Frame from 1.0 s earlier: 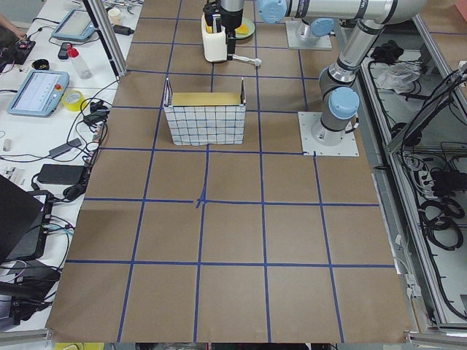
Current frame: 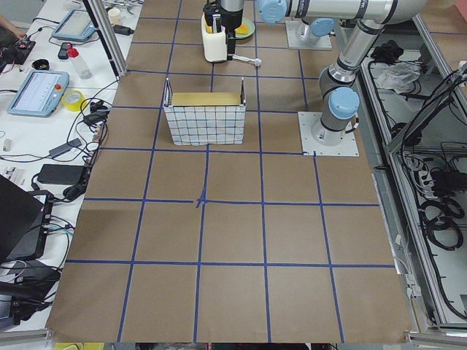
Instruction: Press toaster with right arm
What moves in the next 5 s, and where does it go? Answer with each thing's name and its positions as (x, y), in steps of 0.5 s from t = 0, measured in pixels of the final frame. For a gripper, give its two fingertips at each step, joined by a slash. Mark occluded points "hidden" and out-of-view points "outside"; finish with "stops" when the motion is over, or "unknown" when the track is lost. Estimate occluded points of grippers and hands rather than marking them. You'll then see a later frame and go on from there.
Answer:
robot's right gripper: outside outside outside outside outside outside (218, 2)/(218, 2) (218, 6)/(218, 6) (217, 8)/(217, 8) (218, 12)/(218, 12) (218, 14)/(218, 14)

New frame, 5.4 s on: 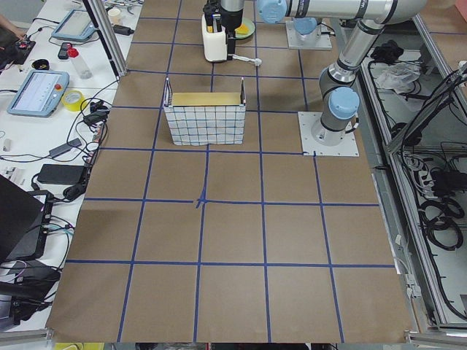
robot's right gripper: (218, 15)/(218, 15) (219, 16)/(219, 16) (219, 16)/(219, 16) (218, 11)/(218, 11) (217, 2)/(217, 2) outside outside outside outside outside outside

